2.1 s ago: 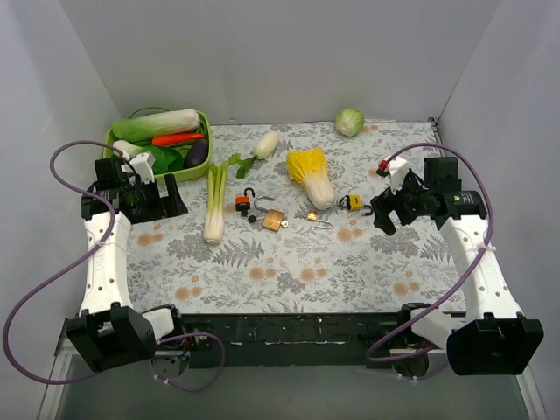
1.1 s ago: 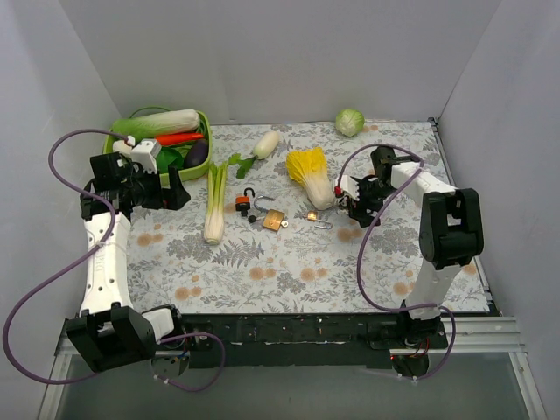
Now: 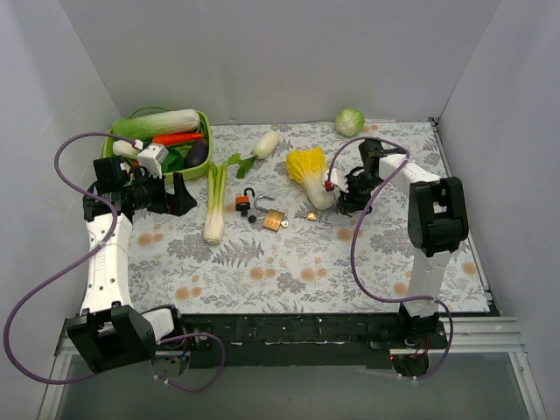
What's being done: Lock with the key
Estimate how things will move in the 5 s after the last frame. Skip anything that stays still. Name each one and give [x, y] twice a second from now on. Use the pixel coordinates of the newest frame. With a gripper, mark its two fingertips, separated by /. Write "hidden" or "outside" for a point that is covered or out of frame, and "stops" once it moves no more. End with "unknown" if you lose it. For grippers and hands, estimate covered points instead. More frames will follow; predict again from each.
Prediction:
yellow padlock: [354, 204] hidden hidden [352, 200] [339, 188] [341, 187] [339, 191] [332, 194] [329, 199] [327, 204] [325, 209]
robot's left gripper: [171, 196]/[197, 202] [173, 194]/[198, 200] [174, 193]/[199, 199] [187, 175]/[207, 183] [256, 187]/[273, 194] [316, 194]/[327, 224] [313, 193]/[313, 211] [324, 205]/[321, 214] [326, 209]/[322, 216] [322, 210]/[319, 215] [319, 212]/[318, 213]
robot's right gripper: [349, 211]/[347, 198] [355, 225]/[353, 207] [355, 223]/[354, 210] [338, 188]/[344, 176] [336, 170]/[346, 176] [340, 177]/[349, 188] [338, 180]/[347, 192] [330, 183]/[338, 195] [323, 190]/[332, 201] [324, 193]/[333, 205] [320, 199]/[329, 212]

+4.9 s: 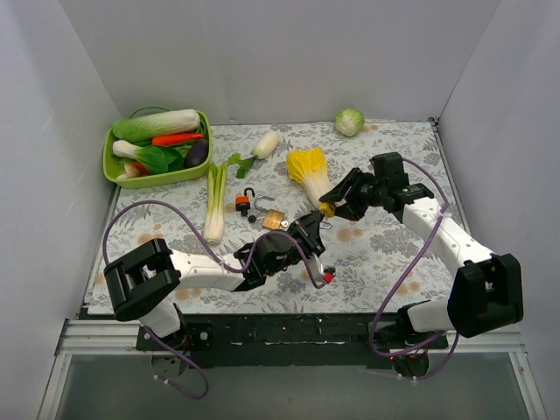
yellow padlock: [326, 210] [324, 205] [309, 168] [312, 189] [315, 205] [312, 203] [307, 207] [305, 211] [304, 217] [301, 223] [296, 225]
robot's left gripper: [319, 212]/[318, 213] [318, 206]/[318, 208] [302, 165]/[304, 167] [307, 197]/[307, 199] [305, 197]/[305, 198] [302, 194]/[303, 202] [293, 199]/[294, 213] [292, 210]/[293, 212] [296, 217]/[296, 219] [300, 220]/[300, 222] [294, 221]/[295, 223]
robot's right gripper: [321, 200]/[330, 211] [329, 176]/[340, 194] [349, 174]/[355, 162] [330, 213]/[328, 178] [312, 225]/[308, 197] [304, 214]/[303, 204] [303, 224]/[302, 214] [300, 226]/[298, 216] [299, 231]/[298, 221] [295, 240]/[294, 232] [291, 242]/[289, 234]

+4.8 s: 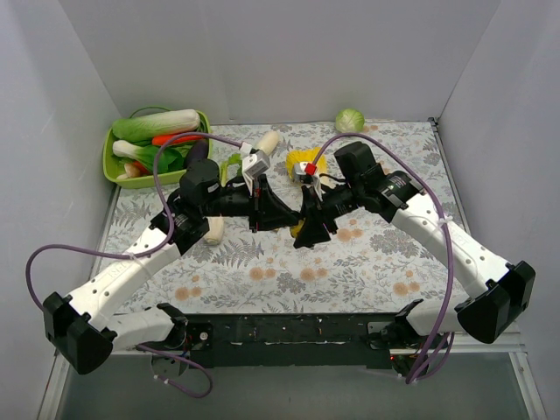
yellow padlock: [297, 228] [294, 220] [291, 207] [289, 200] [288, 200] [288, 210] [288, 216] [288, 218] stops
robot's left gripper: [300, 220]/[300, 222] [286, 219]/[286, 221] [281, 196]/[282, 197] [280, 191]/[280, 193] [278, 190]/[279, 191] [265, 198]/[267, 215] [269, 207]/[269, 216] [275, 213]/[276, 219] [280, 217]/[280, 220] [278, 223]/[279, 228] [273, 220]/[275, 227]
robot's right gripper: [291, 243]/[289, 235] [295, 237]/[291, 210] [290, 228]/[289, 206] [283, 215]/[281, 196] [279, 209]/[279, 202] [288, 225]/[285, 215] [286, 233]/[283, 223] stops

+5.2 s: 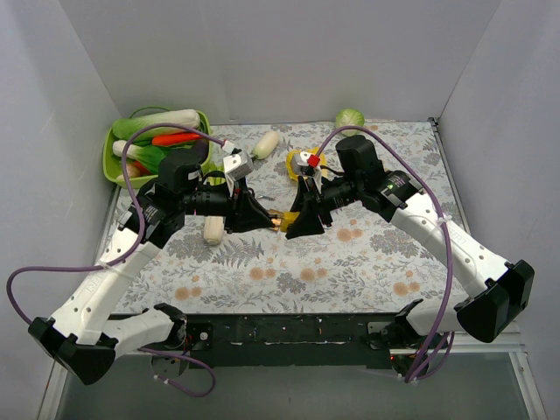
yellow padlock: [285, 220] [285, 220] [287, 225] [286, 228] [285, 229] [272, 222] [272, 223] [272, 222] [268, 215] stops
small silver keys: hidden hidden hidden hidden hidden [291, 229] [286, 230] [290, 233] [296, 229] [344, 227] [393, 229]
robot's left gripper: [272, 218]/[273, 223] [273, 221]/[274, 224] [278, 222]/[278, 224] [283, 227]/[283, 229] [281, 226]/[282, 228] [264, 219]/[264, 220] [264, 219]/[264, 221] [263, 218]/[264, 219] [260, 214]/[261, 216] [258, 208]/[259, 210] [259, 208]/[259, 210]
robot's right gripper: [284, 235]/[282, 226] [284, 235]/[282, 226] [285, 238]/[282, 230] [282, 241]/[280, 235] [283, 243]/[280, 236] [299, 220]/[297, 209] [288, 226]/[286, 216] [282, 228]/[282, 226] [291, 226]/[291, 226] [355, 208]/[355, 208] [393, 224]/[393, 224]

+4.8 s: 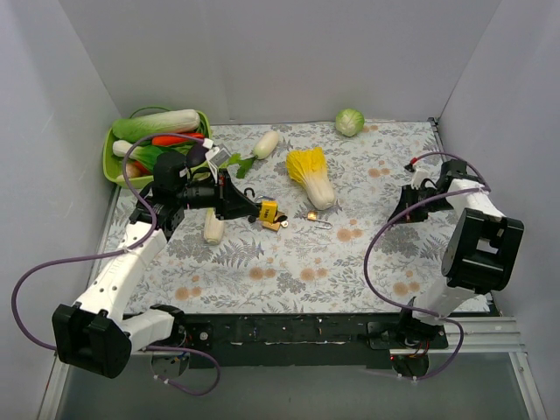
yellow padlock: [268, 211] [267, 216] [267, 219] [266, 222] [266, 229] [267, 242] [273, 253] [275, 257] [276, 259] stops
small silver keys: [389, 227] [399, 233] [398, 246] [398, 254] [398, 257] [398, 257] hidden hidden hidden hidden hidden
robot's left gripper: [259, 208]/[260, 209] [258, 212]/[259, 213] [257, 215]/[258, 216] [257, 217]/[258, 218] [257, 228]/[257, 229] [258, 236]/[258, 237] [266, 247]/[265, 248] [268, 251]/[267, 252] [269, 252]/[268, 254] [270, 254]/[269, 255] [271, 257]/[270, 258]
robot's right gripper: [389, 221]/[389, 221] [401, 227]/[401, 227] [402, 238]/[402, 238] [395, 251]/[400, 251] [387, 223]/[399, 215] [320, 241]/[318, 206] [293, 276]/[279, 238] [289, 271]/[280, 243] [288, 271]/[279, 243] [287, 269]/[279, 246] [285, 269]/[280, 255]

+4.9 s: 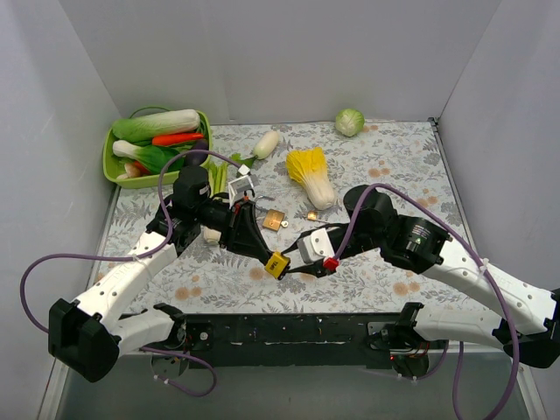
yellow padlock: [277, 263] [279, 250] [282, 237] [285, 232] [299, 230] [341, 234] [370, 254] stops
robot's left gripper: [271, 257]/[270, 258] [271, 254]/[270, 255] [277, 232]/[278, 231] [282, 227]/[283, 226] [281, 228]/[287, 222] [258, 213]/[272, 204] [254, 210]/[270, 201] [253, 210]/[269, 200] [253, 210]/[269, 201] [250, 202]/[267, 197] [251, 201]/[267, 198]
robot's right gripper: [285, 269]/[280, 254] [289, 272]/[281, 241] [299, 249]/[304, 222] [283, 242]/[286, 223] [284, 239]/[287, 223] [345, 244]/[357, 237] [366, 262]/[381, 262] [366, 257]/[380, 257] [361, 255]/[384, 256] [321, 217]/[337, 204] [303, 227]/[307, 213]

